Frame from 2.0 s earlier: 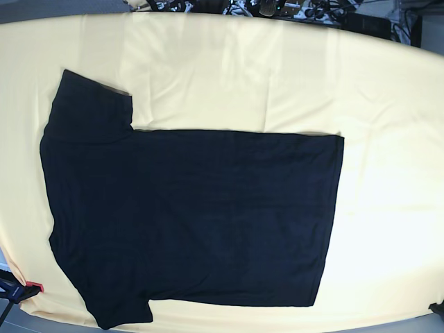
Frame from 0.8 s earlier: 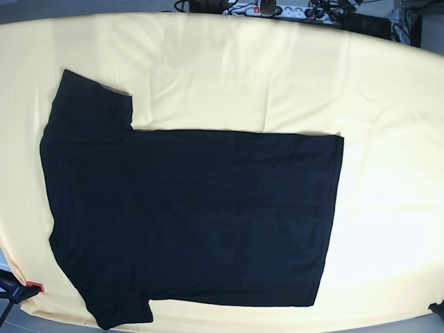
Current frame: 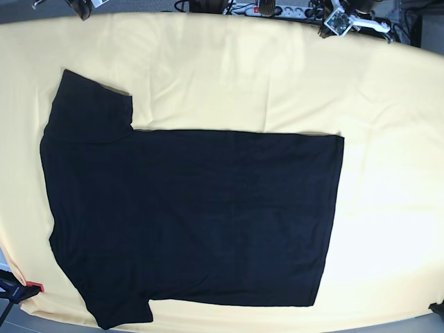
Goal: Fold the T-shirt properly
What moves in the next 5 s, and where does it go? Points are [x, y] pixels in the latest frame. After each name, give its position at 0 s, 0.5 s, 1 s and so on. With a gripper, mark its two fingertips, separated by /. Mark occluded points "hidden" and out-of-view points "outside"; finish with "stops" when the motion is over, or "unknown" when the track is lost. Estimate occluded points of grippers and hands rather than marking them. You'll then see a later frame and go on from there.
black T-shirt: [179, 210] [179, 210] [179, 210] [179, 211] [178, 213] [178, 208] [179, 179] [179, 152] [180, 155] [181, 161] [182, 167]
robot's left gripper: [322, 35]/[322, 35] [327, 96]/[327, 96] [334, 143]/[324, 115] [308, 173]/[303, 145] [302, 167]/[301, 165] [303, 164]/[303, 162] [318, 113]/[319, 111] [317, 38]/[317, 37] [316, 78]/[317, 77] [303, 122]/[302, 121] [296, 152]/[295, 150]
robot's right gripper: [83, 20]/[82, 20] [112, 102]/[110, 103] [111, 96]/[110, 97] [113, 90]/[109, 93] [106, 83]/[87, 98] [68, 111]/[66, 112] [63, 65]/[61, 67] [62, 12]/[60, 13] [59, 86]/[58, 88] [72, 138]/[70, 139] [71, 156]/[69, 158]

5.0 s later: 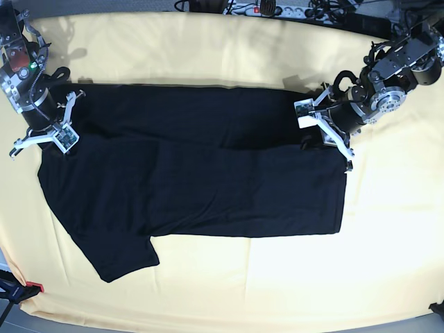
black T-shirt: [182, 167] [182, 167] [181, 166] [181, 165] [181, 166] [181, 166] [181, 166] [181, 166] [181, 166] [181, 166] [180, 151]
robot's left gripper: [296, 152]/[295, 150] [318, 173]/[310, 146] [339, 175]/[333, 148] [317, 115]/[319, 85] [329, 140]/[327, 112] [325, 141]/[324, 112] [332, 134]/[332, 104] [336, 125]/[337, 95] [325, 120]/[325, 118] [331, 130]/[331, 128] [338, 95]/[339, 93]
robot's right gripper: [71, 156]/[69, 158] [77, 143]/[54, 163] [100, 125]/[75, 147] [95, 81]/[76, 105] [84, 81]/[65, 103] [74, 92]/[65, 101] [71, 93]/[66, 98] [71, 93]/[60, 103] [68, 101]/[56, 111] [55, 105]/[53, 107] [57, 81]/[55, 83]

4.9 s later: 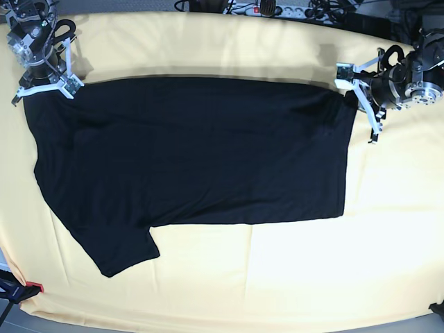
black T-shirt: [180, 157] [180, 125] [180, 117] [180, 117] [180, 117] [180, 117] [181, 117] [182, 119] [187, 129] [191, 134] [191, 133]
robot's left gripper: [338, 104]/[338, 102] [346, 66]/[346, 64] [343, 69]/[350, 47] [348, 93]/[350, 68] [358, 151]/[350, 128] [394, 218]/[374, 215] [357, 172]/[347, 176] [320, 177]/[318, 177] [330, 226]/[329, 226] [326, 210]/[326, 210] [326, 210]/[325, 210]
robot's right gripper: [56, 86]/[55, 88] [60, 48]/[58, 50] [67, 36]/[48, 56] [47, 58]/[27, 77] [25, 113]/outside [23, 125]/outside [23, 126]/outside [23, 126]/outside [36, 148]/[8, 160] [65, 185]/[45, 188] [64, 207]/[48, 203]

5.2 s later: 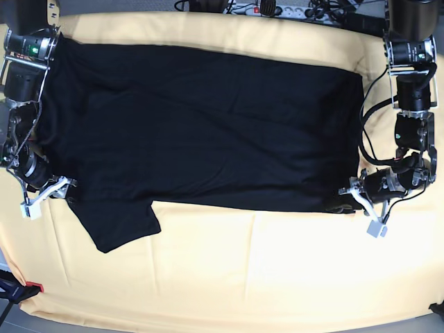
black T-shirt: [191, 133] [192, 133] [194, 142] [195, 151] [192, 139] [184, 125] [184, 125] [184, 125] [184, 125] [186, 123] [190, 120]
robot's left gripper: [326, 210]/[325, 210] [325, 208]/[325, 208] [330, 243]/[330, 243] [319, 225]/[319, 225] [333, 200]/[333, 200] [319, 153]/[319, 152] [322, 151]/[313, 136] stops
robot's right gripper: [86, 199]/[69, 197] [87, 199]/[85, 200] [81, 235]/[79, 236] [68, 229]/[66, 229] [65, 191]/[63, 192] [58, 178]/[56, 179] [68, 188]/[47, 199] [85, 199]/[64, 198] [89, 199]/[88, 199] [99, 194]/[98, 195] [109, 134]/[108, 136]

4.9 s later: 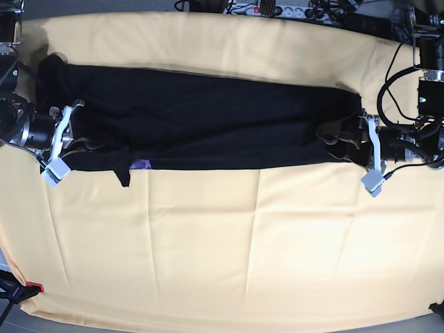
black T-shirt: [190, 120] [190, 119] [190, 119] [190, 119] [190, 119] [190, 119] [190, 120] [190, 120] [211, 123] [223, 123] [206, 121]
robot's left gripper: [322, 150]/[313, 135] [323, 150]/[314, 135] [335, 150]/[326, 135] [346, 151]/[336, 136] [369, 170]/[358, 156] [386, 153]/[372, 149] [352, 138]/[338, 136] [337, 132]/[337, 132] [367, 149]/[367, 148] [379, 144]/[379, 144] [332, 144]/[332, 144]
robot's right gripper: [106, 143]/[105, 144] [101, 114]/[100, 116] [85, 113]/[84, 114] [80, 100]/[72, 110] [91, 128]/[85, 138] [95, 122]/[94, 122] [95, 123]/[94, 123] [97, 124]/[96, 124] [111, 156]/[101, 163] [112, 150]/[102, 157] [139, 144]/[128, 151]

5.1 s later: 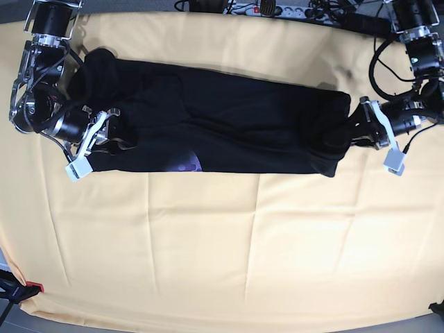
black T-shirt: [201, 121] [189, 120] [189, 120] [189, 120] [189, 120] [189, 120] [192, 120] [177, 124] [156, 130] [180, 132] [207, 131]
robot's left gripper: [321, 146]/[321, 146] [266, 139]/[266, 139] [262, 144]/[253, 129] [292, 152]/[291, 152] [292, 151]/[292, 151] [293, 150]/[293, 150] [293, 150]/[292, 150] [324, 168]/[323, 168] [340, 155]/[339, 155] stops
robot's right gripper: [138, 145]/[127, 151] [138, 145]/[128, 151] [137, 145]/[127, 151] [111, 172]/[99, 177] [80, 123]/[61, 123] [93, 112]/[85, 111] [114, 112]/[108, 112] [108, 128]/[106, 128] [59, 157]/[56, 158] [183, 142]/[180, 145] [247, 141]/[244, 145]

